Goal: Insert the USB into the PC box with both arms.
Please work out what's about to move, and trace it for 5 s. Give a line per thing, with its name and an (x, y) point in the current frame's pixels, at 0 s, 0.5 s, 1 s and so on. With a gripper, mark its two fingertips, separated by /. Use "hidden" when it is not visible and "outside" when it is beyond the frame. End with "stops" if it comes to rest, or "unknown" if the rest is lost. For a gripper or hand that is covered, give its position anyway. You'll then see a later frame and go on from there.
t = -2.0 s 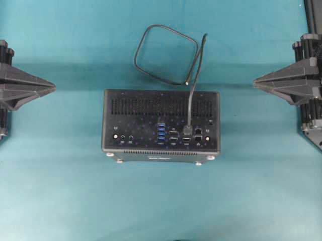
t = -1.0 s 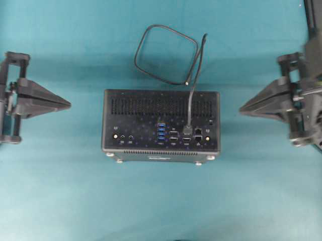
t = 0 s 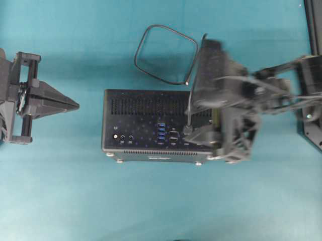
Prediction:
robot's right gripper: (198, 136)/(200, 106) (200, 136)/(202, 105) (198, 134)/(200, 108) (198, 127)/(199, 117) (196, 122)/(197, 118) (181, 112)/(181, 107) (174, 113)/(174, 108) (174, 112)/(175, 107) (174, 114)/(174, 109) (175, 118)/(175, 113) (176, 121)/(176, 116)

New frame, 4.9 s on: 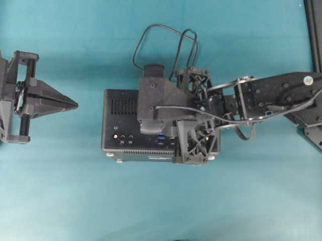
robot's right gripper: (176, 120)/(176, 116) (176, 120)/(176, 116) (175, 123)/(176, 119) (174, 128)/(174, 117) (177, 137)/(177, 114) (177, 128)/(177, 104) (170, 127)/(171, 103) (170, 121)/(170, 112) (171, 120)/(172, 115) (172, 117)/(172, 112) (172, 122)/(172, 117)

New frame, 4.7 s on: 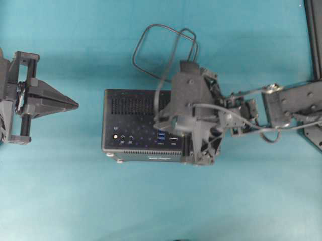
robot's right gripper: (171, 120)/(171, 115) (175, 117)/(175, 112) (172, 124)/(173, 119) (171, 131)/(173, 115) (172, 135)/(173, 108) (169, 121)/(171, 94) (170, 117)/(171, 111) (170, 118)/(171, 113) (171, 122)/(171, 117) (172, 116)/(173, 112) (173, 122)/(173, 117)

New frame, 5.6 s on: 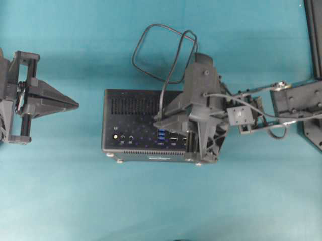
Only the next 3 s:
robot's right gripper: (173, 119)/(173, 115) (173, 122)/(173, 118) (173, 124)/(173, 119) (172, 121)/(173, 116) (172, 126)/(173, 120) (176, 143)/(178, 114) (189, 138)/(192, 105)

